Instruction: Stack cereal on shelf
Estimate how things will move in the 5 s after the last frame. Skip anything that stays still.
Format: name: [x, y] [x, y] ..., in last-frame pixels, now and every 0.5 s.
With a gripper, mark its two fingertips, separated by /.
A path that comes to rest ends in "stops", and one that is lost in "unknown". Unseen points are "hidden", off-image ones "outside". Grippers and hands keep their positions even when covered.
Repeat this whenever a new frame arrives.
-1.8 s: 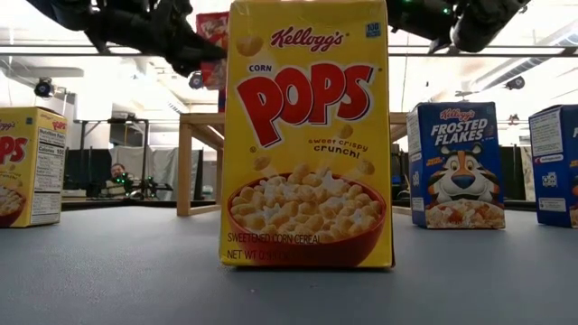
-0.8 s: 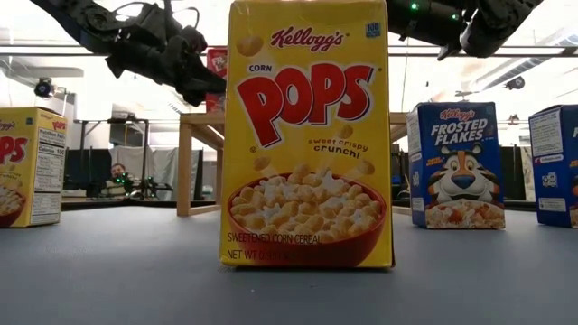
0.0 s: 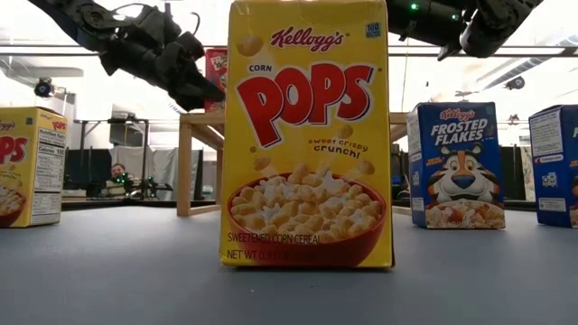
robot's left gripper: [225, 105]/[221, 97] [208, 95]/[204, 87] [185, 81]/[182, 71] [164, 61]/[159, 50] [154, 46]/[151, 32] [161, 51]/[157, 35] [162, 36]/[154, 17] [161, 21]/outside [155, 0]/outside outside outside
robot's right gripper: outside/[319, 3] outside/[319, 3] outside/[319, 3] outside/[319, 4] outside/[319, 10] [319, 9]/[317, 22] [319, 7]/[317, 21] [320, 15]/[317, 29] [336, 10]/[331, 25] [341, 3]/[334, 19] [341, 4]/[334, 19]

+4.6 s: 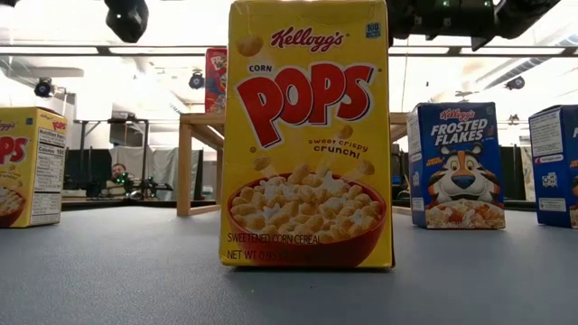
robot's left gripper: outside outside [138, 14]/outside [99, 0]/outside outside outside outside outside outside outside outside
robot's right gripper: [341, 4]/[334, 19] [341, 4]/[334, 19] outside/[334, 14] outside/[335, 10] outside/[335, 10] outside/[336, 5] outside/[336, 2] outside/[336, 8] stops

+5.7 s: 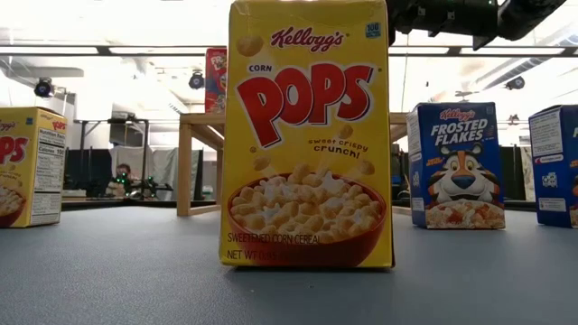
blue Frosted Flakes box: hidden hidden hidden hidden [163, 23] [166, 22] [168, 22] [174, 18] [179, 14] [183, 13] hidden
robot's right gripper: outside/[336, 10] outside/[336, 10] outside/[335, 12] outside outside outside/[211, 7] outside/[192, 1] outside/[194, 9] outside/[192, 2] outside/[194, 7] outside

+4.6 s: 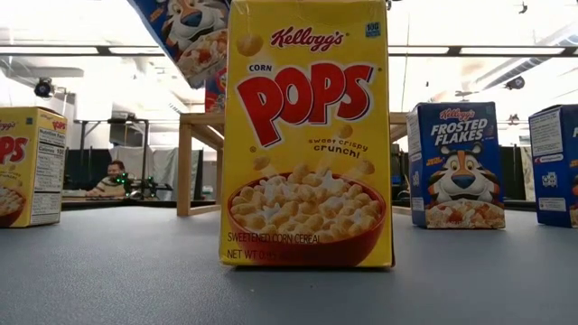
robot's right gripper: outside/[195, 6] outside [324, 3]/[324, 11] [305, 37]/[307, 43] [294, 73]/[294, 79] [298, 91]/[298, 97] [300, 104]/[300, 109] [302, 105]/[301, 109] [302, 105]/[301, 111] [306, 102]/[305, 109] [319, 92]/[319, 99]

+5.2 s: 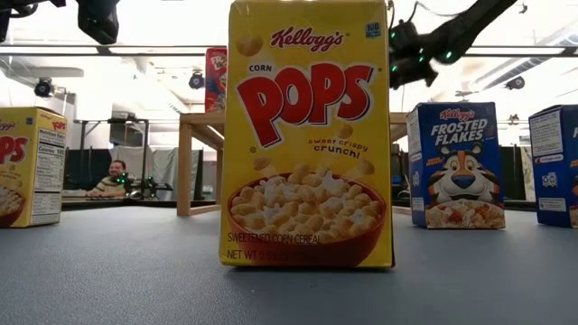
blue Frosted Flakes box: [456, 166] [456, 166] [456, 166] [456, 166] [456, 166] [456, 166] [456, 166] [456, 166] [455, 166] [447, 155] [433, 132]
robot's left gripper: outside outside outside outside [175, 0]/outside [176, 0]/outside [177, 3]/outside outside stops
robot's right gripper: [328, 85]/[327, 94] [381, 26]/[371, 41] outside/[416, 20] [460, 42]/[437, 64] [469, 59]/[444, 80] [465, 93]/[443, 116] [474, 88]/[440, 121] [478, 90]/[436, 121] [468, 145]/[432, 163] [450, 135]/[430, 146] [411, 77]/[397, 86]

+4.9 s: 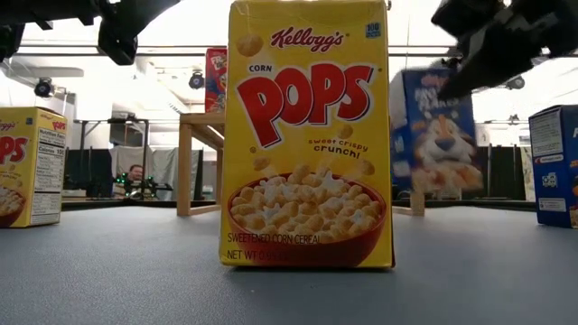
robot's left gripper: outside outside outside [178, 5]/outside [178, 7]/outside [178, 7]/outside [178, 7]/outside [179, 12]/outside stops
robot's right gripper: [430, 99]/[413, 109] [352, 9]/[347, 15] [311, 50]/[310, 54] [288, 76]/[288, 80] [298, 76]/[298, 80] [297, 81]/[296, 86] [297, 77]/[296, 85] [306, 52]/[304, 64] [353, 25]/[345, 41] [454, 44]/[443, 63] [530, 98]/[507, 115]

